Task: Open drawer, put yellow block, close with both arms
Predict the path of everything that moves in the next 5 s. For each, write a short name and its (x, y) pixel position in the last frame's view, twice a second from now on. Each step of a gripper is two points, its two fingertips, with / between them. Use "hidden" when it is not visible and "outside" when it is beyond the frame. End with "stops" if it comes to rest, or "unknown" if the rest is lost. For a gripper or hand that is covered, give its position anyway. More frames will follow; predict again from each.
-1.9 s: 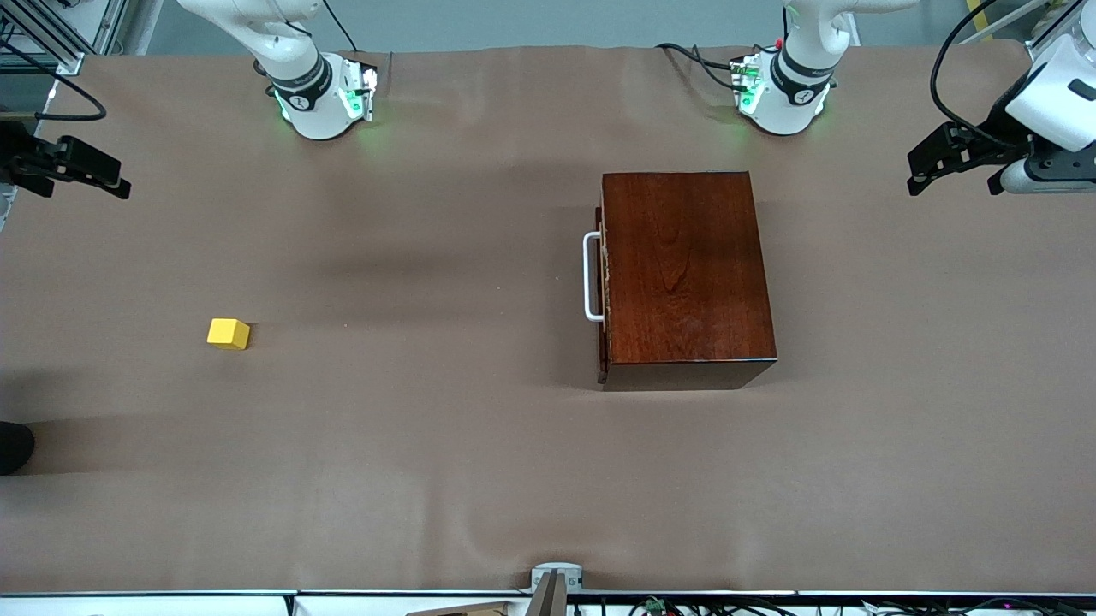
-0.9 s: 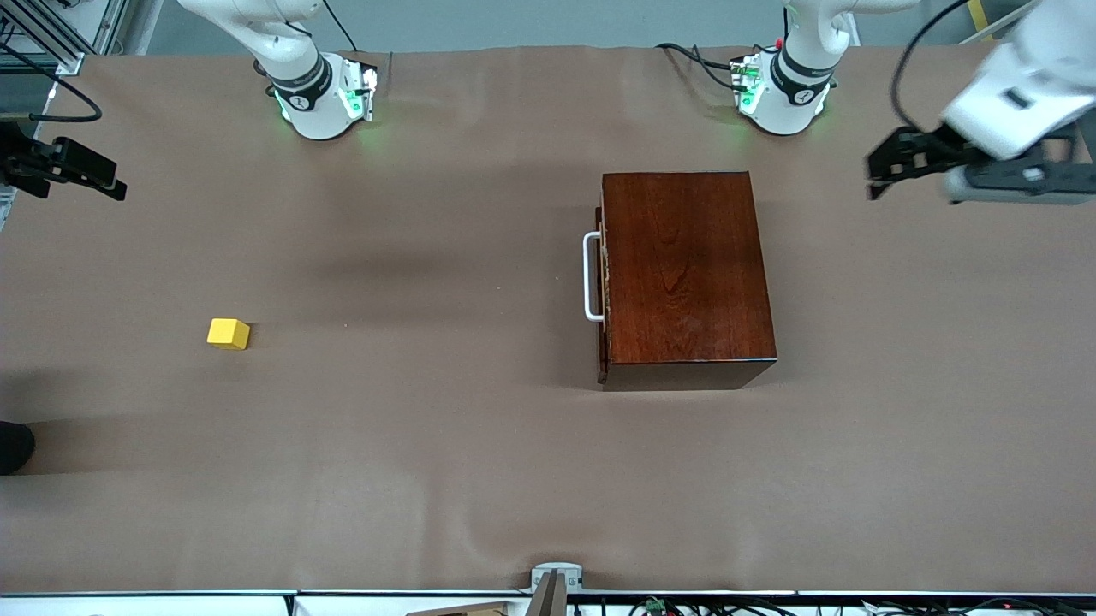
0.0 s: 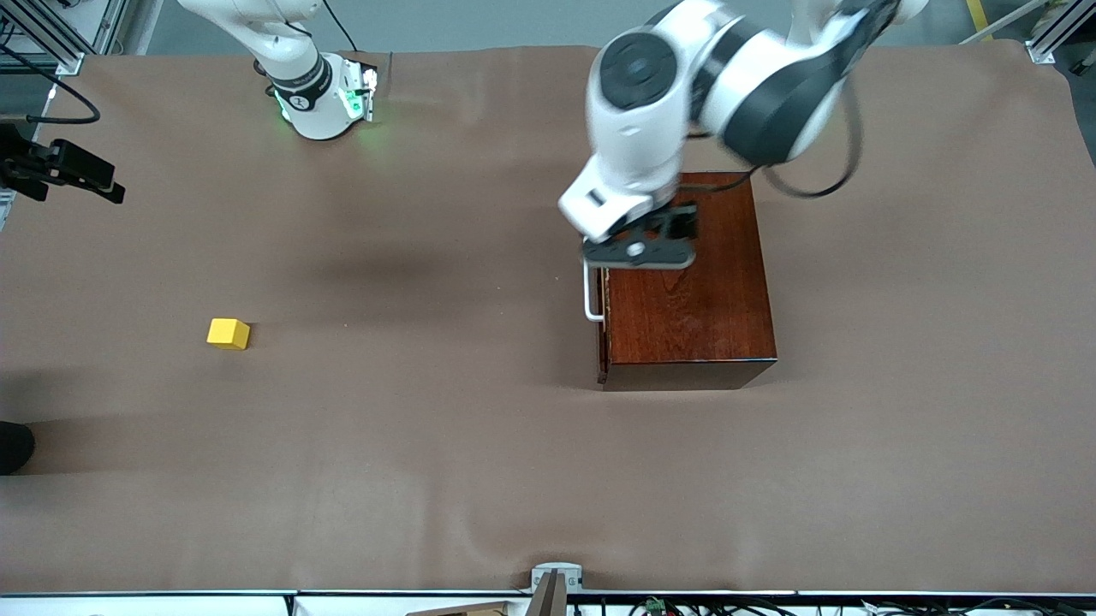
wooden drawer with white handle: (668, 279) (668, 279) (668, 279) (662, 279) (656, 279) (650, 279) (641, 279) (621, 279) (582, 279) stops
robot's left gripper: (608, 242)/(670, 243) (546, 268)/(599, 261) (538, 283)/(585, 274) (547, 282)/(591, 272) (535, 285)/(579, 277) (523, 289)/(568, 278) (513, 292)/(558, 279) (491, 293)/(537, 281) (454, 286)/(501, 275) (466, 285)/(516, 270) (561, 271)/(622, 249)
robot's right gripper: (48, 194)/(119, 196) (49, 194)/(120, 196) (49, 194)/(120, 197) (45, 194)/(115, 197) (42, 194)/(113, 198) (49, 212)/(119, 215) (53, 236)/(122, 241) (65, 254)/(131, 260) (64, 275)/(123, 285) (72, 296)/(128, 306) (107, 310)/(158, 320)

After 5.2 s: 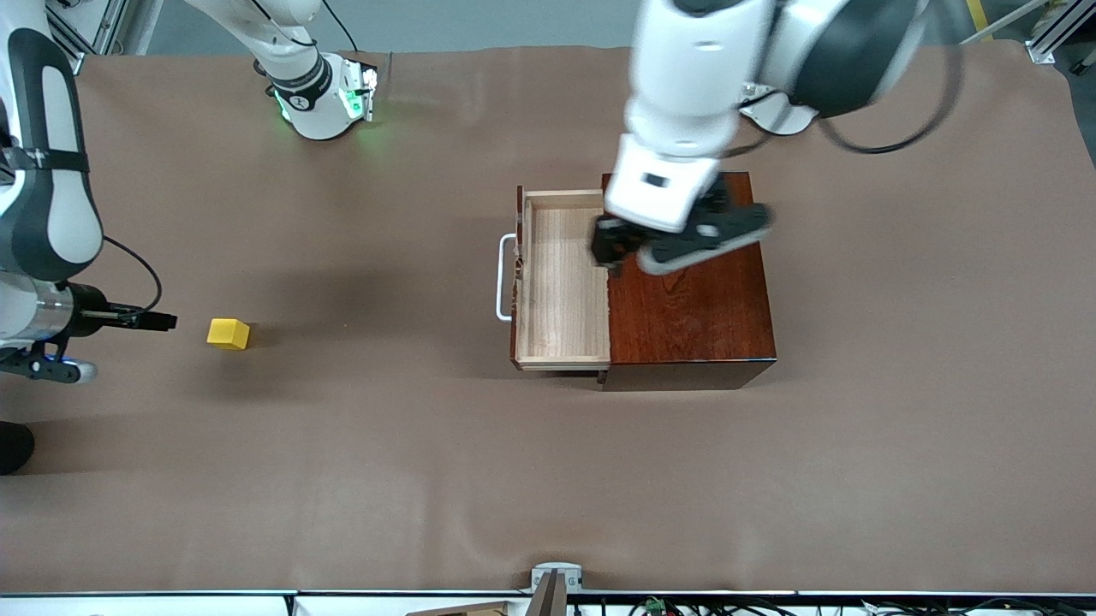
yellow block: (228, 334) (228, 334) (228, 334) (227, 333) (223, 328) (218, 323) (216, 309) (258, 294) (333, 274) (393, 263) (451, 255)
robot's left gripper: (618, 272)/(682, 250) (796, 246)/(870, 224) (924, 215)/(1004, 196) (951, 213)/(1032, 202) (953, 204)/(1035, 197) (939, 200)/(1019, 194) stops
robot's right gripper: (120, 312)/(170, 321) (148, 316)/(194, 324) (172, 322)/(215, 329) (192, 328)/(233, 334) (210, 329)/(234, 332) (207, 323)/(233, 324) (201, 305)/(227, 307) (237, 287)/(265, 297) (316, 268)/(341, 287) (374, 251)/(394, 274) (441, 240)/(456, 266)

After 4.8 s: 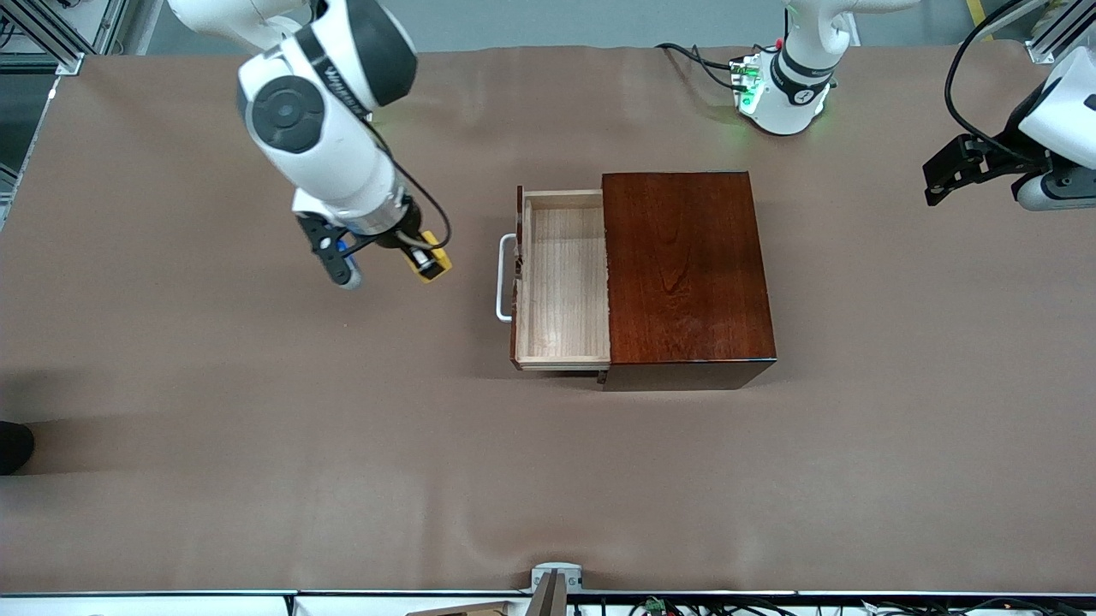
yellow block: (430, 257) (487, 253) (536, 258) (556, 262) (551, 270) stops
robot's left gripper: (931, 200)/(1011, 195) (931, 200)/(1011, 195) (928, 200)/(1008, 196) (928, 203)/(1009, 199) (910, 212)/(990, 211) (857, 227)/(933, 225) (754, 256)/(822, 251) (677, 261)/(741, 251) (605, 271)/(664, 257) (516, 279)/(567, 257) (464, 276)/(509, 254)
robot's right gripper: (420, 244)/(437, 269) (478, 240)/(490, 267) (532, 247)/(540, 274) (555, 250)/(561, 277) (551, 258)/(555, 285) (552, 255)/(554, 288) (548, 250)/(551, 299) (494, 273)/(496, 328) (411, 289)/(420, 347) (319, 296)/(342, 351) (218, 278)/(258, 323)

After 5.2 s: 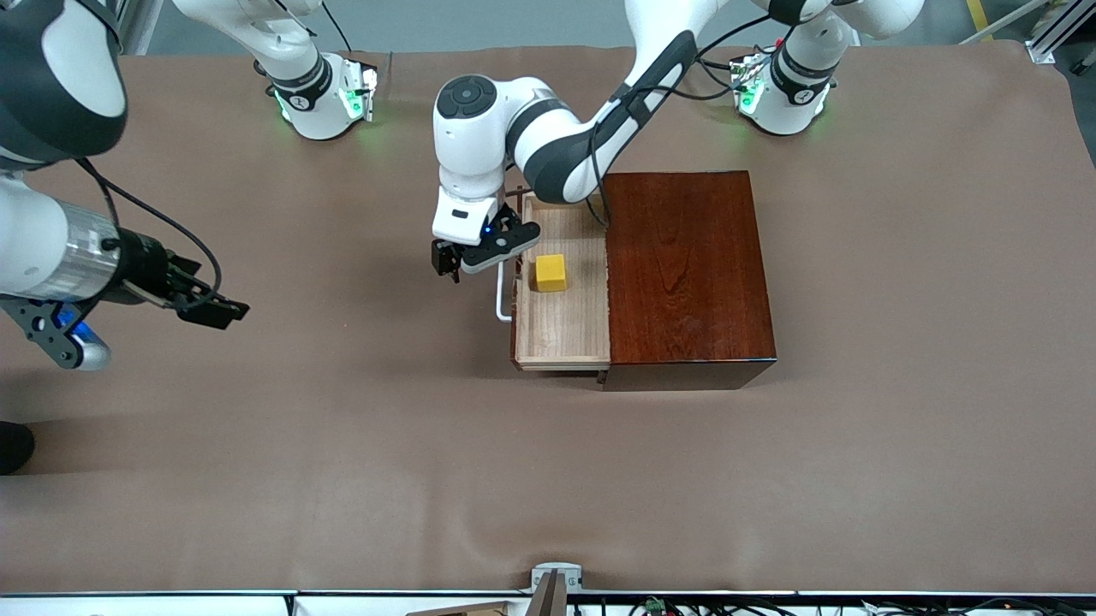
yellow block: (551, 272) (551, 272) (551, 272) (568, 270) (601, 270) hidden hidden hidden hidden hidden hidden
wooden drawer with white handle: (582, 279) (582, 279) (583, 279) (601, 279) (635, 279) (663, 279) stops
robot's left gripper: (455, 278)/(499, 257) (444, 281)/(482, 255) (459, 292)/(491, 262) (474, 292)/(503, 258) (521, 297)/(544, 257) (553, 289)/(571, 246) (564, 291)/(579, 247) (568, 294)/(591, 249) (627, 299)/(666, 252) (737, 294)/(790, 251) (861, 286)/(931, 256)
robot's right gripper: (198, 271)/(243, 311) (161, 267)/(215, 292) (108, 251)/(177, 257) (66, 202)/(140, 207) (76, 197)/(149, 195) (65, 202)/(137, 196) (66, 199)/(138, 191) stops

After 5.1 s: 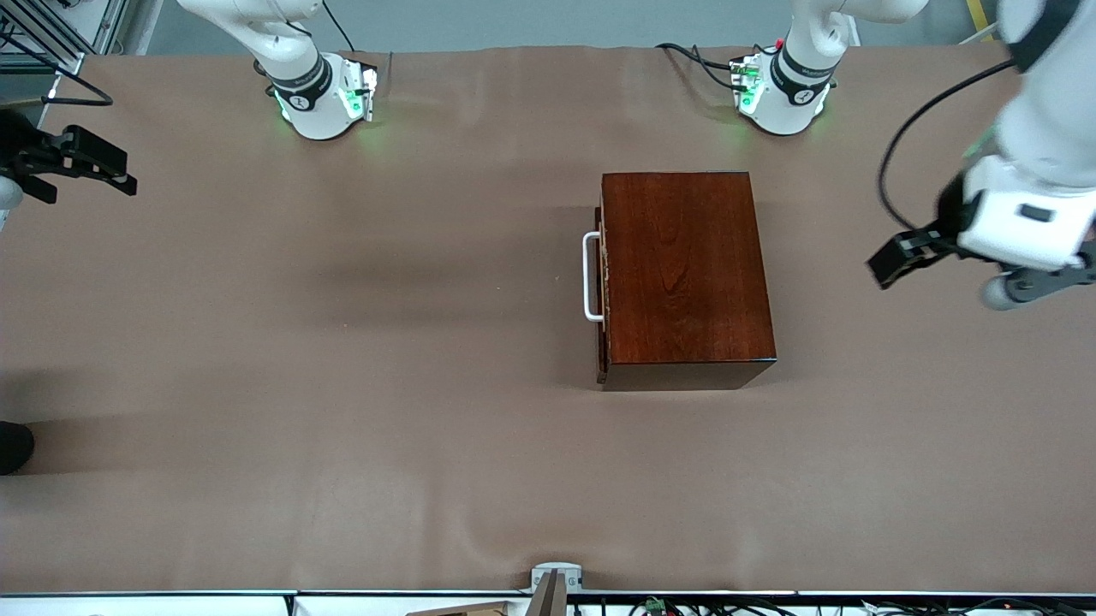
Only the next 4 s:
robot's left gripper: (883, 282)/(954, 255) (946, 270)/(1022, 251) (966, 273)/(1042, 256) (994, 268)/(1072, 256) (976, 269)/(1054, 259) (973, 268)/(1051, 259) (951, 261)/(1030, 255) (922, 216)/(998, 213) (915, 198)/(991, 196)

